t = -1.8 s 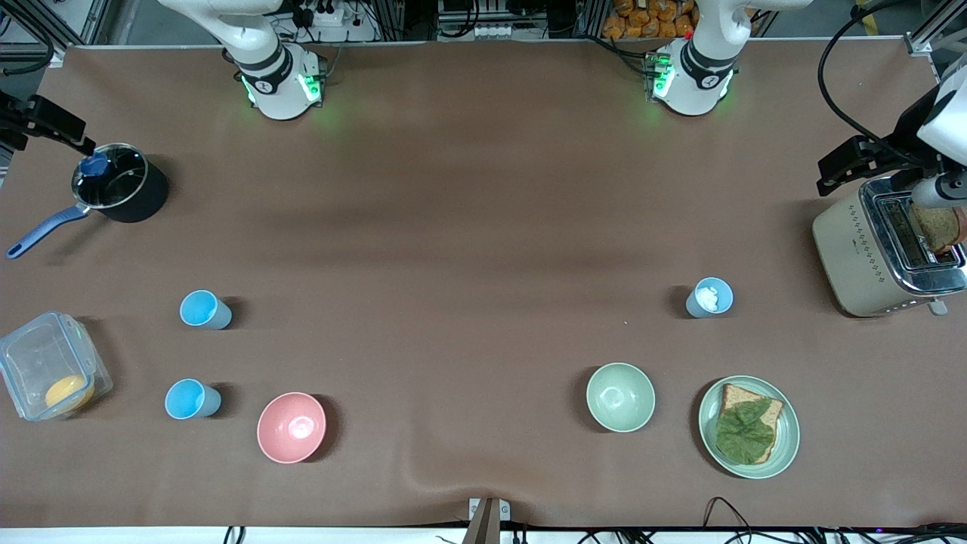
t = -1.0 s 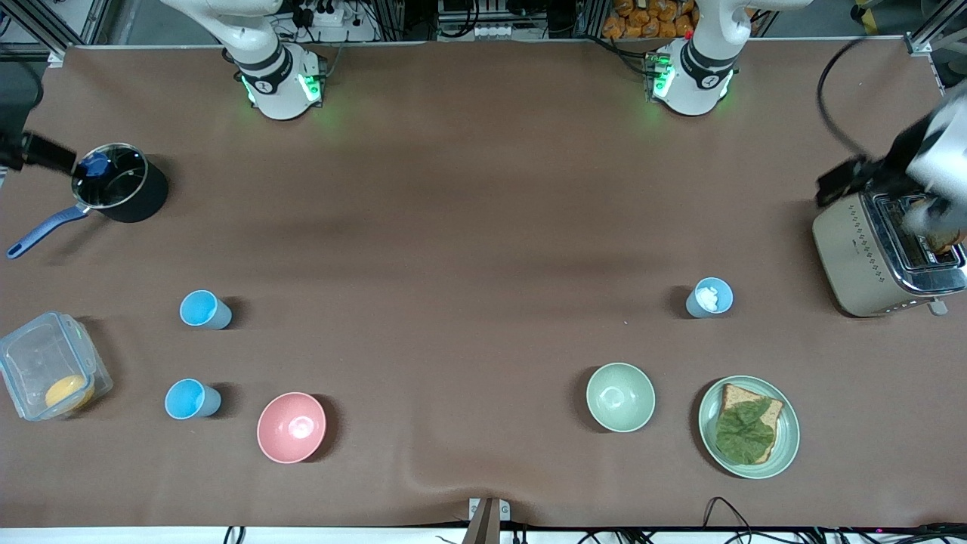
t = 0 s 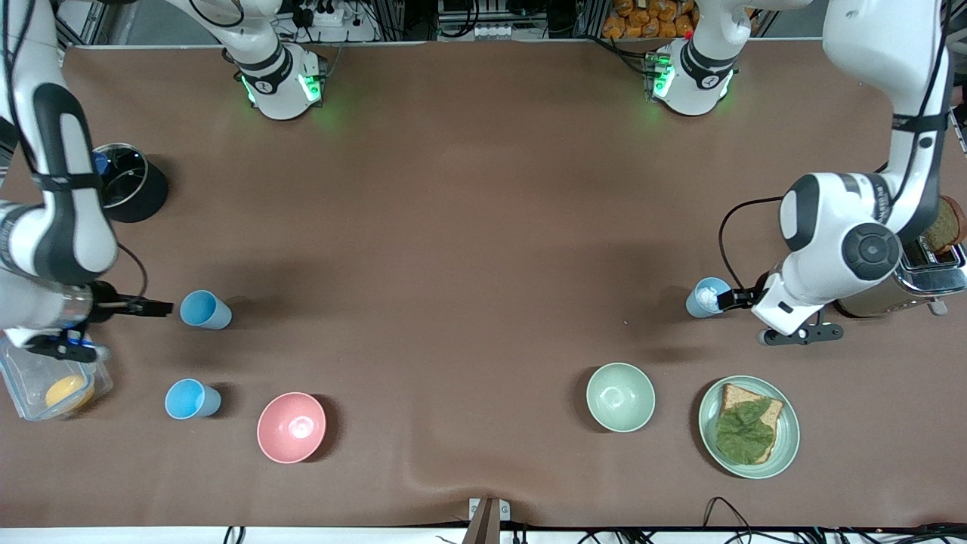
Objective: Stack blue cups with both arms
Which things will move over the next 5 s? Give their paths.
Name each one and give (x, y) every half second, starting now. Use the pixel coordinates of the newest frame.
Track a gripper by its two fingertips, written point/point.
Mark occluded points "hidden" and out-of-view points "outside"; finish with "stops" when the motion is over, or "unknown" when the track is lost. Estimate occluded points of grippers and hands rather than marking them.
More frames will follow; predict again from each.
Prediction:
bright blue cup: (205, 310) (205, 310) (205, 310) (205, 310) (205, 310) (207, 307) (210, 307) (241, 299) (308, 278) (388, 254) (467, 229)
pale blue cup: (709, 298) (691, 296) (674, 295) (657, 293) (553, 252) (489, 229) (469, 227) stops
robot's left gripper: (726, 307)/(770, 302) (719, 303)/(759, 298) (713, 300)/(724, 298) (674, 295)/(676, 295) (566, 254)/(567, 254) (491, 220)/(493, 220) (483, 222)/(484, 222) (469, 226)/(492, 220) (488, 224)/(530, 211) (612, 239)/(660, 223) (735, 254)/(790, 243)
robot's right gripper: (126, 300)/(166, 307) (148, 307)/(188, 314) (166, 301)/(204, 306) (170, 296)/(208, 302) (153, 291)/(191, 296) (174, 299)/(201, 302) (187, 306)/(188, 306) (222, 304)/(224, 304) (298, 280)/(300, 280) (384, 255)/(386, 254) (442, 226)/(443, 226)

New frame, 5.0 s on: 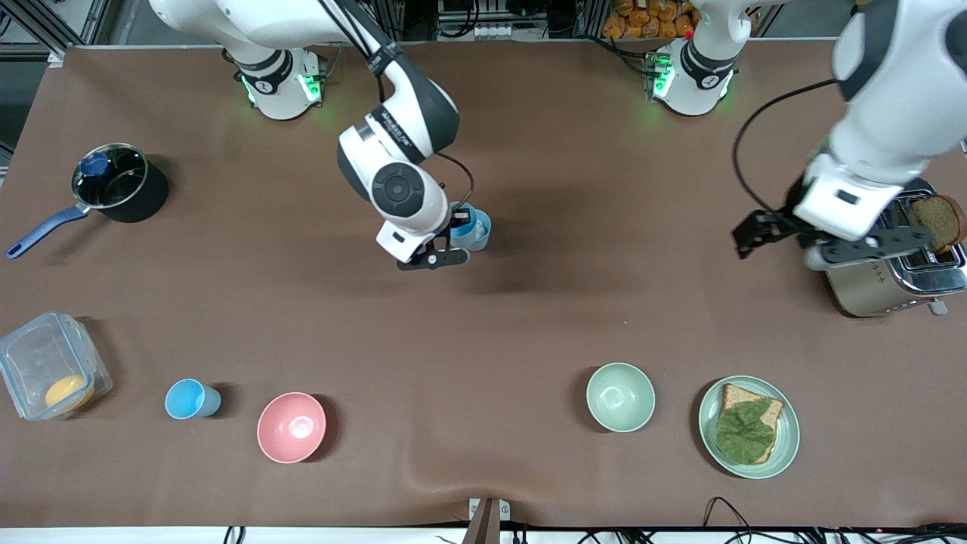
robot's left gripper: (740, 254)/(795, 244) (775, 250)/(832, 240) (775, 247)/(831, 237) (773, 244)/(830, 235) (787, 230)/(847, 219) (783, 221)/(843, 211) (786, 208)/(849, 199) (786, 208)/(849, 199) (784, 207)/(846, 198) (787, 200)/(849, 190) (792, 199)/(854, 188)
robot's right gripper: (443, 226)/(444, 225) (454, 213)/(455, 213) (460, 209)/(462, 209) (453, 215)/(460, 215) (413, 227)/(453, 225) (226, 275)/(273, 276) (102, 225)/(155, 226) (103, 191)/(160, 189) (86, 182)/(145, 180) (59, 176)/(121, 172) (57, 176)/(119, 172)

